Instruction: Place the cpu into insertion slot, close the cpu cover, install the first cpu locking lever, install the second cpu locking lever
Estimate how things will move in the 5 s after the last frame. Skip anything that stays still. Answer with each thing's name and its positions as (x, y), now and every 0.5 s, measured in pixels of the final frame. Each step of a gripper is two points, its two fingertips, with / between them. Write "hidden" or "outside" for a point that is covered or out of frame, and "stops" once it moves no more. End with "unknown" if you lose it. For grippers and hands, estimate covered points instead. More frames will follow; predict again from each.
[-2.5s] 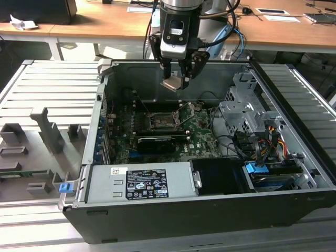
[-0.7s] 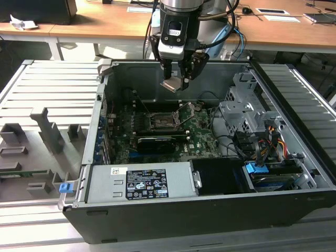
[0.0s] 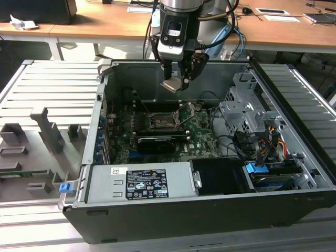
gripper: (183, 90)/(168, 82) (182, 91)/(169, 82) (182, 91)/(169, 82) (182, 92)/(169, 83) (182, 92)/(170, 83) (182, 92)/(170, 83) (182, 93)/(171, 83) (182, 94)/(172, 84) (182, 96)/(171, 85) stops

